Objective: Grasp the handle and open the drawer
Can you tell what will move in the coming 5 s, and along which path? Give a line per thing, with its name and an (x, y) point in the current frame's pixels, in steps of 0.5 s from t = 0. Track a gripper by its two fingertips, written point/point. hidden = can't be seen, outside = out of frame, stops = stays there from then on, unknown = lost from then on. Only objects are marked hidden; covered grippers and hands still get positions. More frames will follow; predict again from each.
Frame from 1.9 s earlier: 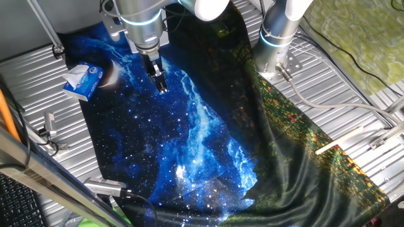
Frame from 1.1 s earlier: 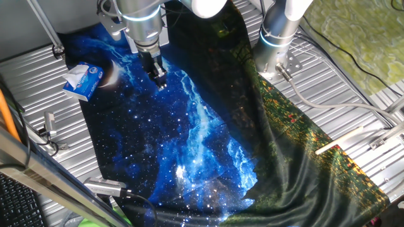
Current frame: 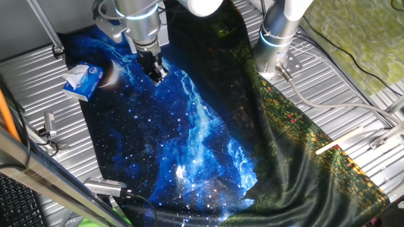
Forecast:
gripper: (156, 84)/(156, 84) (157, 85)/(157, 85) (159, 91)/(159, 91) (161, 95)/(161, 95) (162, 96)/(162, 96) (165, 85)/(165, 85) (169, 77)/(169, 77) (166, 67)/(166, 67) (162, 65)/(162, 65) stops

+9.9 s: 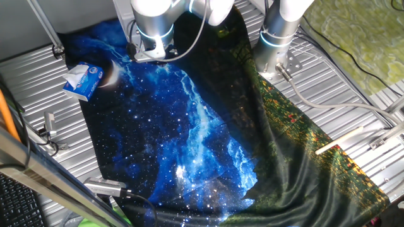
gripper: (162, 66)/(162, 66) (162, 65)/(162, 65) (159, 63)/(159, 63) (159, 60)/(154, 61) (157, 56)/(152, 57) (158, 52)/(149, 55) (157, 49)/(148, 52) (157, 46)/(148, 49) stops

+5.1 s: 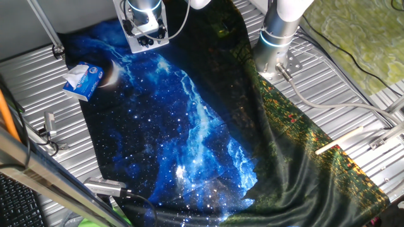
gripper: (157, 44)/(148, 47) (157, 44)/(148, 48) (157, 45)/(148, 48) (157, 45)/(148, 48) (155, 46)/(151, 47) (154, 46)/(151, 47) (154, 47)/(150, 48) (154, 47)/(150, 48) (154, 48)/(150, 49) (155, 51)/(151, 52) (155, 52)/(151, 53)

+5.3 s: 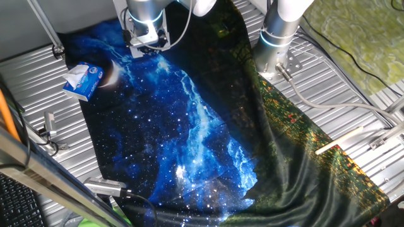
white plastic drawer: (146, 35) (148, 38) (149, 41) (150, 44) (151, 46) stops
gripper: (155, 53)/(151, 55) (156, 56)/(152, 57) (157, 59)/(153, 60) (159, 62)/(155, 63) (160, 65)/(156, 66) (161, 66)/(156, 67) (161, 66)/(156, 67) (162, 66)/(155, 67) (162, 63)/(153, 65) (158, 63)/(155, 64) (156, 60)/(156, 60)

